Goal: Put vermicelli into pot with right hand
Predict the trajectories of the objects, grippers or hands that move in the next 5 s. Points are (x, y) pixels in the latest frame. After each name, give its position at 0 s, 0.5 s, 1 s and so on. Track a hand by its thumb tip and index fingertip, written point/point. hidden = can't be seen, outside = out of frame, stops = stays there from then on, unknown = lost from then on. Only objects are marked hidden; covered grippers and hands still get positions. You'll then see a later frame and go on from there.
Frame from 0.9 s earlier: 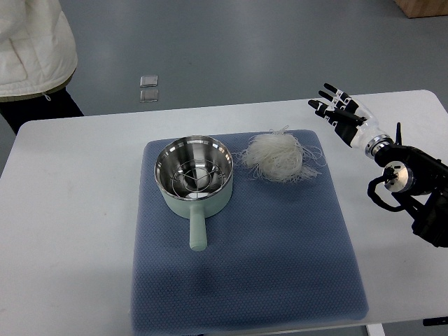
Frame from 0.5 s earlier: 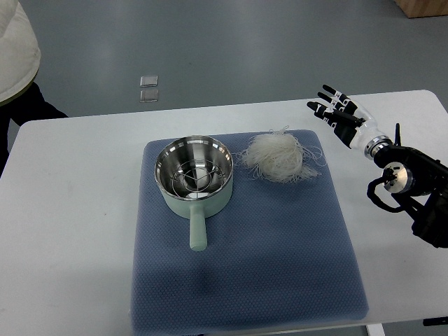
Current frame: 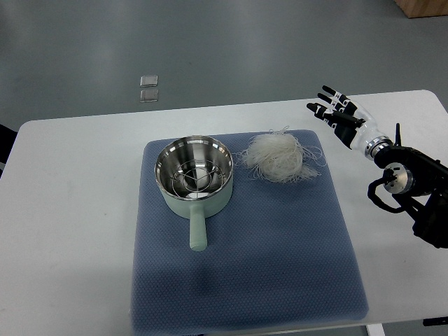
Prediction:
white vermicelli bundle: (279, 157) (279, 157) (279, 157) (279, 157) (280, 157) (283, 157) (266, 139) (222, 108) (200, 150) (191, 167) (190, 167)
five-fingered robot hand: (307, 105)/(318, 94) (309, 106)/(321, 94) (305, 106)/(315, 92) (285, 136)/(275, 107) (277, 161)/(252, 126) (282, 160)/(266, 131) (268, 136)/(254, 110) (228, 96)/(208, 67) (215, 130)/(182, 90) (240, 109)/(225, 64) (288, 81)/(295, 58)

